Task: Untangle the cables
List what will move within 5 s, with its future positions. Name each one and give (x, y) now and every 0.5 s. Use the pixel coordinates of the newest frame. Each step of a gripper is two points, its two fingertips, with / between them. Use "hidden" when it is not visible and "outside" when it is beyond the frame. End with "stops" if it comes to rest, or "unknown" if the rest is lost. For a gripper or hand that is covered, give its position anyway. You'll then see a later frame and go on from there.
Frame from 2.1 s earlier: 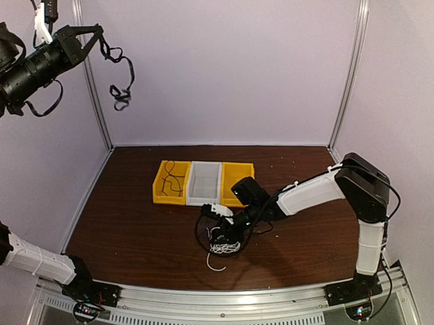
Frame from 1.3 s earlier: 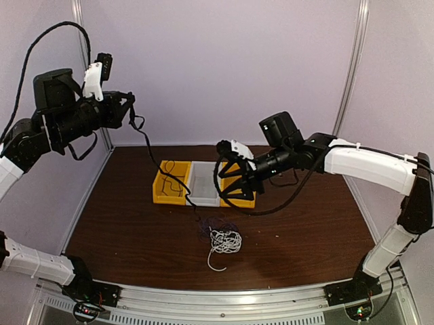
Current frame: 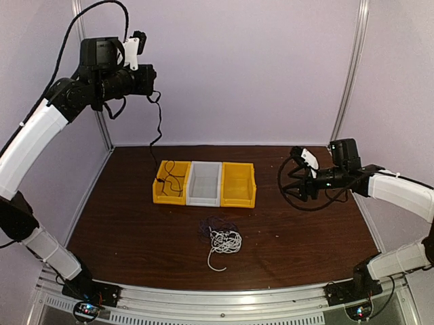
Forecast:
thick black cable: (157, 129) (155, 127) (156, 120) (159, 126) (166, 140) (161, 139) (145, 123) (148, 119) (158, 136) (168, 151) (177, 148)
robot's left gripper: (154, 75)/(155, 75) (152, 81)/(152, 81) (154, 65)/(155, 65) (165, 79)/(165, 79) (174, 112)/(174, 112) (155, 95)/(155, 95) (137, 67)/(137, 67) (146, 62)/(147, 62) (161, 94)/(161, 94) (177, 120)/(177, 120) (183, 105)/(183, 105)

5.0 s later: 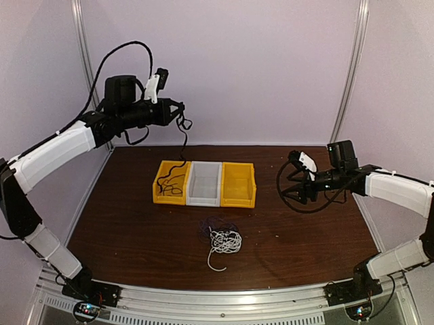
thick black cable: (177, 148) (173, 157) (172, 175) (172, 184) (171, 188) (171, 187) (171, 186) (172, 186) (172, 186) hidden hidden
robot's left gripper: (184, 108)/(184, 108) (178, 120)/(178, 120) (174, 142)/(174, 142) (176, 166)/(176, 166) (179, 178)/(179, 178) (175, 177)/(181, 178) (168, 171)/(178, 172) (169, 176)/(173, 177) (176, 176)/(187, 180) (203, 209)/(211, 215) (192, 208)/(203, 215)
robot's right gripper: (282, 193)/(288, 178) (282, 194)/(288, 180) (282, 195)/(288, 180) (282, 196)/(288, 182) (282, 197)/(288, 182) (282, 197)/(288, 182) (282, 197)/(288, 182) (282, 197)/(287, 182) (282, 201)/(287, 186) (280, 203)/(284, 189) (242, 215)/(240, 203)

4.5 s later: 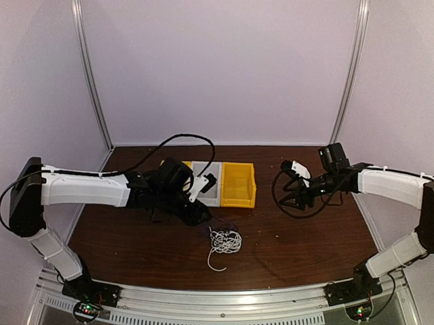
white cable: (224, 243) (224, 243) (224, 243) (224, 243) (224, 245) (224, 245) (224, 246) (222, 246) (205, 239) (213, 237) (214, 238)
robot's left gripper: (203, 212)/(211, 218) (191, 206)/(203, 213) (170, 197)/(184, 198) (173, 198)/(186, 198) (173, 199)/(187, 199) (175, 200)/(188, 200) (175, 200)/(188, 200) (176, 200)/(189, 200) (186, 203)/(196, 205) (191, 223)/(197, 229) (208, 218)/(214, 225)
robot's right gripper: (279, 202)/(283, 190) (240, 216)/(238, 204) (231, 239)/(227, 228) (225, 238)/(222, 229) (220, 240)/(218, 234) (223, 239)/(220, 231) (223, 243)/(220, 236) (215, 238)/(215, 238) (210, 217)/(210, 217) (230, 218)/(230, 218) (227, 218)/(227, 217)

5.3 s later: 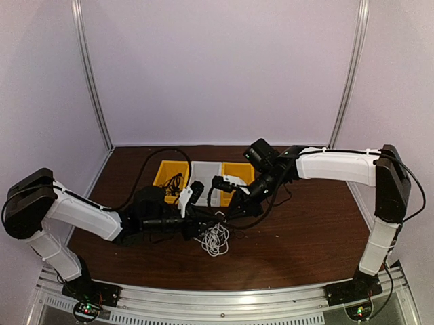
thin black cable: (229, 230) (229, 238) (229, 238) (229, 238) (223, 214) (225, 194) (232, 168) (249, 154) (231, 161) (190, 147) (170, 125)
robot's left gripper: (215, 217)/(218, 221) (215, 218)/(216, 219) (204, 216)/(206, 218) (202, 214)/(204, 217) (212, 211)/(219, 220) (235, 202)/(237, 205) (220, 223)/(220, 223) (214, 212)/(214, 212) (208, 153)/(208, 153) (173, 108)/(173, 108) (149, 75)/(149, 75)
robot's right gripper: (227, 218)/(227, 217) (227, 217)/(227, 215) (232, 227)/(231, 218) (230, 227)/(229, 224) (220, 189)/(220, 189) (221, 178)/(221, 178) (248, 118)/(248, 118) (284, 94)/(284, 94) (262, 153)/(262, 150) (265, 170)/(264, 161) (283, 203)/(286, 191)

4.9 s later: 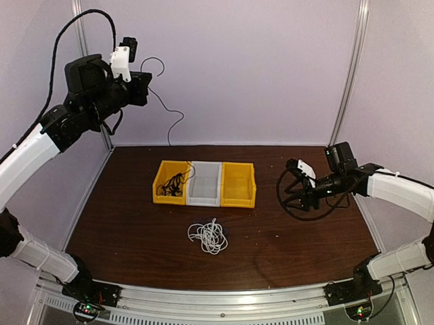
thin black cable: (171, 125) (165, 129) (163, 133) (168, 150) (171, 162) (173, 170) (173, 177) stops
robot's left gripper: (150, 77)/(150, 77) (146, 85)/(146, 85) (149, 102)/(149, 102) (157, 133)/(157, 133) (167, 148)/(167, 148) (171, 169)/(171, 169) (171, 185)/(171, 185) (177, 181)/(177, 181) (176, 185)/(176, 185) (165, 169)/(175, 169) (166, 157)/(181, 159)

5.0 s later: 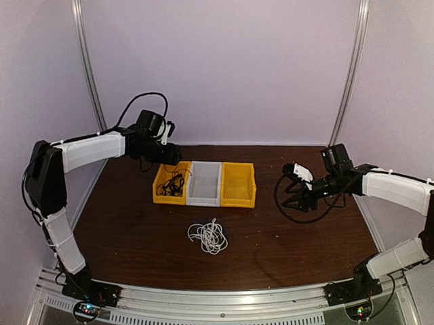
white cable: (210, 237) (210, 237) (210, 237) (210, 237) (210, 237) (210, 237) (210, 237) (209, 236) (199, 230) (203, 232) (209, 232)
thin purple cable: (217, 233) (217, 233) (217, 233) (217, 233) (217, 233) (217, 233) (217, 233) (216, 233) (207, 229) (214, 230) (213, 231)
robot's left gripper: (166, 157)/(181, 159) (177, 173)/(181, 174) (170, 175)/(170, 175) (167, 178)/(170, 179) (152, 163)/(164, 164) (148, 178)/(161, 181) (147, 177)/(160, 180) (147, 177)/(159, 180) (163, 173)/(172, 181) (200, 204)/(206, 214) (208, 210)/(212, 216)
robot's right gripper: (283, 204)/(286, 191) (283, 204)/(286, 191) (283, 204)/(286, 192) (283, 205)/(286, 192) (283, 204)/(286, 191) (252, 203)/(252, 191) (222, 222)/(219, 209) (216, 224)/(215, 218) (204, 207)/(204, 207) (205, 195)/(205, 195) (206, 187)/(206, 187)

